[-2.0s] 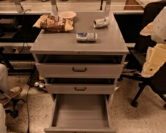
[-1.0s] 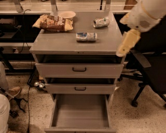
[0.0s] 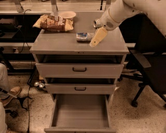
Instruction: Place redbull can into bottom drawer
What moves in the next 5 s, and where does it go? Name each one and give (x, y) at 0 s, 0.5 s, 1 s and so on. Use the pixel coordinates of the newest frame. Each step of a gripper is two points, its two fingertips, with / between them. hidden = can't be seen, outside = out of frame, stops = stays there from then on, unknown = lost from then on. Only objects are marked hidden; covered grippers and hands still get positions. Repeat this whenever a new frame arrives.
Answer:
blue and silver Red Bull can: (87, 37) (87, 37) (87, 37) (87, 37) (87, 36) (88, 34) (94, 33) (98, 38) (100, 45) (96, 61) (86, 80)
robot gripper with yellow fingers: (92, 45)/(96, 22) (90, 45)/(94, 23) (88, 44)/(92, 25) (86, 43)/(90, 26) (85, 41)/(88, 29) (86, 38)/(88, 31) (91, 37)/(93, 29) (95, 42)/(97, 34) (97, 49)/(100, 40) (93, 65)/(96, 56) (84, 83)/(86, 76)

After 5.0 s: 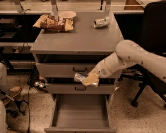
blue and silver Red Bull can: (86, 80) (77, 95) (76, 99) (74, 105) (73, 107) (73, 111) (74, 111) (77, 108) (79, 107) (80, 108) (80, 109)
robot gripper with yellow fingers: (84, 83)/(86, 76) (75, 97)/(77, 91) (73, 102)/(75, 96) (71, 107)/(74, 102) (71, 110)/(73, 104) (70, 113)/(73, 108) (71, 114)/(74, 109) (74, 110)/(77, 106) (76, 109)/(79, 104) (77, 109)/(80, 104) (77, 111)/(80, 106)

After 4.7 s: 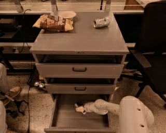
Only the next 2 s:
robot gripper with yellow fingers: (76, 110)/(80, 104) (77, 112)/(81, 108) (81, 114)/(84, 110) (85, 115)/(88, 112) (89, 116)/(92, 114)

